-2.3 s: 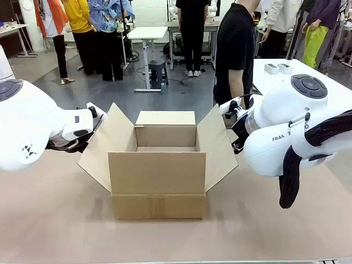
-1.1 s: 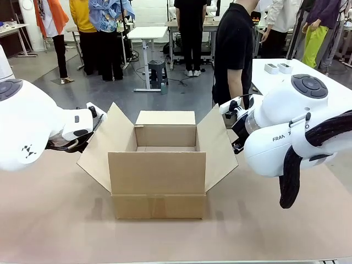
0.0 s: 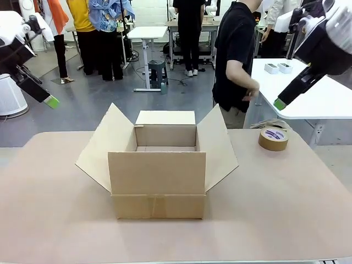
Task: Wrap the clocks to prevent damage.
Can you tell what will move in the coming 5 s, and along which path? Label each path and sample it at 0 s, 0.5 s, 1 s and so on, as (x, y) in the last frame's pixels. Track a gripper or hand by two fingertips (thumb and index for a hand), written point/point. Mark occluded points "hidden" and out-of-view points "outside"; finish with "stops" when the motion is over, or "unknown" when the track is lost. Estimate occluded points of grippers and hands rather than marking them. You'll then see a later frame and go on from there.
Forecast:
small white clock: (271, 69) hidden (273, 69) hidden hidden (285, 70) (294, 79) stops
small white clock: (285, 68) hidden (286, 69) (297, 76) (305, 81) stops
hand on the left: (255, 96)/(247, 100) (293, 70)/(296, 68) (289, 71)/(295, 69) (301, 77)/(307, 75) (310, 80)/(316, 79) (312, 81)/(317, 81) (299, 84)/(302, 85) (288, 85)/(291, 85) (285, 86)/(288, 88) (282, 87)/(286, 91) (279, 87)/(285, 94)
hand on the right: outside outside (267, 69)/(277, 64) (268, 70)/(277, 66) (272, 69)/(280, 66) (281, 70)/(290, 66) (288, 78)/(299, 74) (288, 75)/(297, 72) outside outside outside
robot's left gripper: (56, 105)/(41, 87) (59, 108)/(45, 91) (44, 92)/(39, 78) (10, 82)/(17, 74) outside/(6, 75) (2, 85)/(7, 79) (3, 87)/(7, 83) (5, 86)/(6, 85) (6, 86)/(6, 85) (11, 86)/(11, 86) (67, 87)/(67, 87)
robot's right gripper: (299, 90)/(277, 106) (294, 95)/(273, 111) (312, 81)/(296, 95) (318, 80)/(318, 84) (331, 74)/(331, 78) (325, 80)/(325, 82) (325, 81)/(325, 81) (325, 82)/(325, 82) (325, 83)/(325, 83) (319, 83)/(319, 83) (243, 96)/(243, 96)

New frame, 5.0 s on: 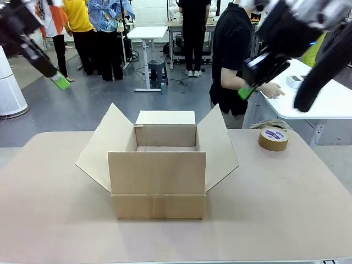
small white clock: (295, 81) (290, 82) (285, 82) (283, 83) hidden hidden hidden hidden hidden hidden hidden
small white clock: (305, 82) (300, 82) (295, 82) (293, 83) hidden hidden hidden hidden hidden hidden hidden
hand on the left: (279, 87)/(285, 94) (278, 84)/(283, 88) (277, 81)/(281, 83) (289, 78)/(294, 76) (308, 82)/(313, 80) outside outside outside outside outside outside
hand on the right: outside outside outside outside outside outside (281, 68)/(288, 67) outside outside (297, 66)/(303, 65) outside
robot's left gripper: (67, 87)/(67, 87) (94, 116)/(94, 116) (97, 122)/(97, 122) (101, 126)/(101, 126) (109, 130)/(109, 130) (108, 135)/(107, 135) (99, 143)/(99, 143) (104, 151)/(104, 151) stops
robot's right gripper: (243, 96)/(243, 96) (229, 123)/(229, 124) (221, 123)/(221, 123) (215, 131)/(215, 131) (211, 135)/(211, 135) (219, 139)/(218, 139) (222, 153)/(222, 153) (225, 156)/(225, 156) stops

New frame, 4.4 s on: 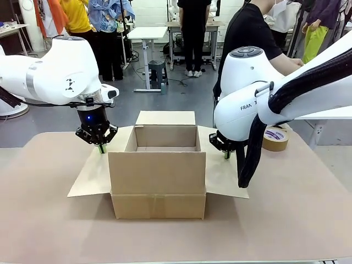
hand on the left: outside outside outside outside outside outside outside (293, 71)/(298, 69) (290, 73)/(295, 70) (288, 74)/(292, 72) (287, 75)/(291, 73)

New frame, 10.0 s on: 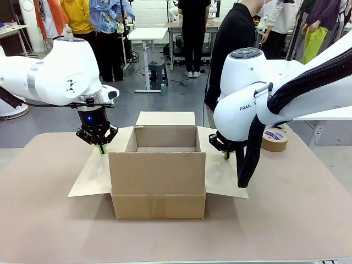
clear bubble wrap: hidden hidden hidden hidden hidden (205, 90) (176, 107) (166, 142) (168, 154) stops
hand on the left: outside outside outside outside (218, 86)/(216, 93) (193, 81)/(186, 93) (165, 94)/(154, 107) (156, 129)/(144, 140) (157, 127)/(150, 132) (147, 106)/(146, 111) (134, 126)/(133, 133)
hand on the right: outside outside outside outside outside outside (188, 93)/(197, 102) (176, 127)/(187, 135) (186, 123)/(193, 129) (202, 100)/(202, 106) (203, 122)/(205, 129)
robot's left gripper: (104, 151)/(104, 151) (104, 151)/(104, 151) (104, 151)/(104, 151) (104, 151)/(104, 151) (104, 151)/(104, 151) (104, 151)/(104, 151) (104, 151)/(104, 151) (104, 151)/(104, 151) (104, 151)/(104, 151) (104, 151)/(104, 151) (105, 138)/(105, 138)
robot's right gripper: (226, 156)/(226, 156) (226, 156)/(226, 156) (226, 156)/(226, 156) (226, 156)/(226, 156) (226, 156)/(226, 156) (226, 156)/(226, 156) (226, 156)/(226, 156) (226, 156)/(226, 156) (226, 156)/(226, 156) (226, 156)/(226, 156) (229, 147)/(229, 147)

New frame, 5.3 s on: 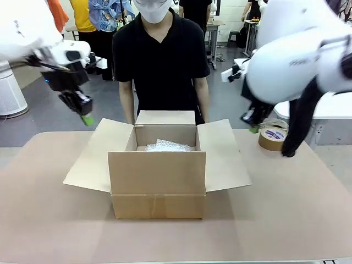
hand on the left: (134, 127)/(132, 134) (139, 123)/(138, 131) (151, 116)/(149, 122) (150, 107)/(146, 112) (149, 104)/(144, 109) (150, 122)/(141, 132) (151, 141)/(139, 154) (152, 148)/(138, 163) stops
hand on the right: (204, 123)/(206, 131) (208, 121)/(210, 129) (194, 113)/(195, 119) (182, 119)/(182, 126) (174, 123)/(172, 130) (179, 117)/(178, 123) (185, 111)/(183, 117) outside outside outside outside
robot's left gripper: (91, 124)/(91, 124) (49, 122)/(49, 122) (38, 126)/(38, 126) (37, 132)/(37, 132) stops
robot's right gripper: (252, 132)/(252, 132) (293, 128)/(293, 129) (304, 138)/(304, 139) (304, 140)/(304, 140) (305, 139)/(305, 140) (305, 139)/(305, 140) (305, 139)/(305, 140) (305, 139)/(305, 140) (304, 140)/(304, 140) (286, 139)/(286, 139) (280, 141)/(280, 141)

